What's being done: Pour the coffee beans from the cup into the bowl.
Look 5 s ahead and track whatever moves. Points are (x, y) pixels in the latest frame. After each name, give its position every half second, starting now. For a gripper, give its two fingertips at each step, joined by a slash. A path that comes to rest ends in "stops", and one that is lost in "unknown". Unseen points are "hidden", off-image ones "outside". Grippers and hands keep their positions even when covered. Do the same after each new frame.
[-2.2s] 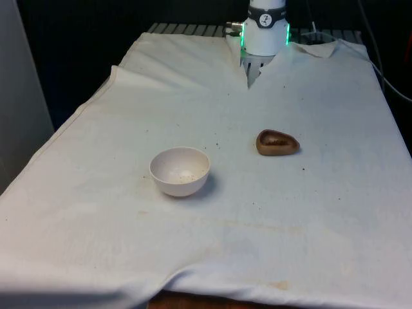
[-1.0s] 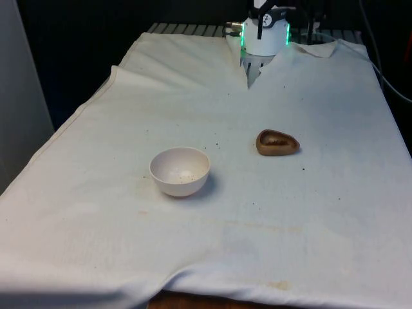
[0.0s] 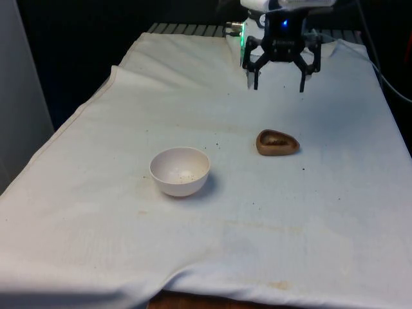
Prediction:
brown wooden cup: (277, 143) (277, 143) (277, 143) (277, 143) (277, 143) (277, 143) (277, 143) (277, 143) (274, 143) (270, 143) (270, 135)
coffee beans: (276, 142) (276, 142) (276, 142) (276, 142) (276, 142) (276, 142) (276, 142) (276, 142) (274, 142) (270, 142) (269, 133)
black two-finger gripper: (256, 89)/(301, 91) (251, 106)/(295, 107) (251, 111)/(295, 111) (245, 118)/(289, 117) (238, 125)/(281, 125) (230, 133)/(272, 133) (230, 138)/(272, 139) (231, 140)/(271, 141) (239, 142)/(264, 143) (248, 145)/(255, 144) (247, 136)/(254, 135)

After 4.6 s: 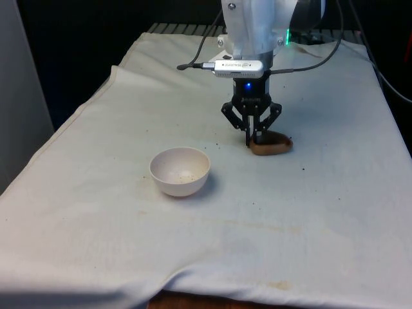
brown wooden cup: (270, 143) (270, 133) (266, 122) (249, 122) (231, 122) (212, 122) (192, 123) (174, 123) (170, 123) (167, 126) (160, 130)
coffee beans: (270, 142) (269, 131) (265, 121) (248, 121) (231, 121) (212, 121) (191, 121) (174, 122) (170, 122) (167, 125) (160, 128)
black two-finger gripper: (248, 145)/(255, 144) (247, 134)/(254, 133) (241, 125)/(249, 124) (223, 125)/(232, 123) (205, 124)/(214, 123) (186, 124)/(195, 123) (165, 123)/(174, 123) (147, 122)/(157, 122) (143, 121)/(152, 121) (140, 123)/(150, 123) (133, 124)/(143, 125)

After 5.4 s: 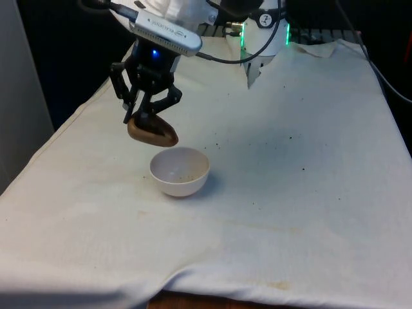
brown wooden cup: (152, 131) (150, 131) (149, 132) (151, 134) (149, 130) (150, 123) (155, 116) (162, 109) (170, 105) (175, 103) (176, 102)
coffee beans: (153, 129) (151, 130) (151, 131) (153, 133) (152, 129) (154, 122) (160, 115) (169, 110) (179, 112) (187, 120) (178, 176)
black two-finger gripper: (126, 122)/(136, 125) (124, 121)/(135, 124) (124, 119)/(135, 124) (127, 120)/(138, 124) (127, 113)/(138, 118) (130, 103)/(139, 109) (137, 93)/(144, 101) (146, 84)/(153, 92) (157, 79)/(162, 87) (165, 77)/(169, 85) (167, 75)/(171, 84)

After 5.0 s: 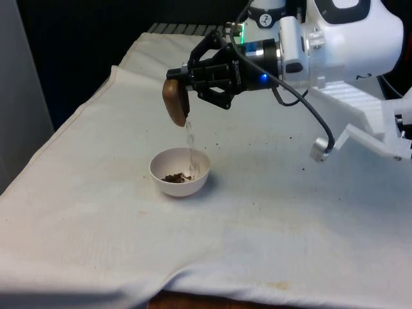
brown wooden cup: (176, 102) (172, 100) (172, 95) (178, 86) (182, 80) (182, 78) (183, 79) (184, 82) (186, 83) (190, 82) (194, 81)
black two-finger gripper: (167, 75)/(171, 84) (164, 73)/(168, 82) (166, 68)/(169, 77) (175, 58)/(177, 68) (181, 51)/(182, 61) (182, 50)/(183, 59) (183, 51)/(183, 60) (182, 54)/(183, 63) (183, 55)/(185, 64) (185, 54)/(188, 63) (188, 53)/(191, 62)

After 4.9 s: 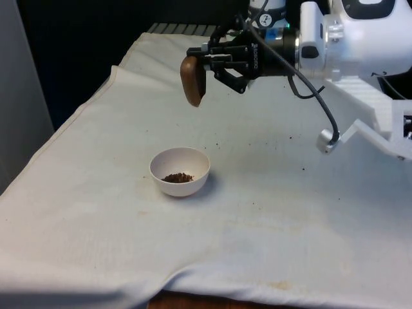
brown wooden cup: (193, 80) (198, 81) (203, 81) (207, 81) (210, 88) (213, 95) (220, 97) (224, 100) (224, 103) (222, 105) (221, 108)
black two-finger gripper: (187, 53)/(191, 62) (190, 54)/(194, 62) (193, 55)/(198, 63) (196, 56)/(202, 64) (198, 65)/(203, 71) (200, 73)/(206, 79) (206, 76)/(212, 82) (210, 80)/(216, 86) (209, 84)/(215, 89) (206, 88)/(213, 93) (205, 92)/(212, 97)

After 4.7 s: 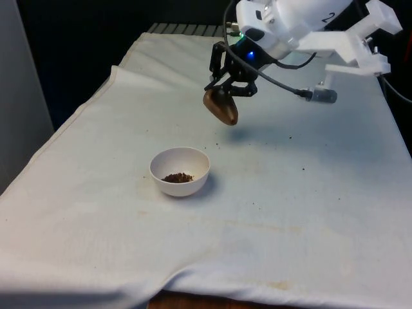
brown wooden cup: (221, 106) (221, 110) (220, 113) (220, 117) (222, 122) (224, 127) (225, 130) (226, 131) (226, 131) (225, 133) (223, 135)
black two-finger gripper: (205, 89)/(212, 94) (204, 94)/(212, 98) (204, 99)/(212, 103) (203, 104)/(211, 107) (204, 110)/(213, 113) (205, 116)/(214, 118) (206, 120)/(214, 123) (207, 123)/(215, 125) (207, 125)/(215, 126) (205, 124)/(215, 126) (199, 119)/(221, 127)

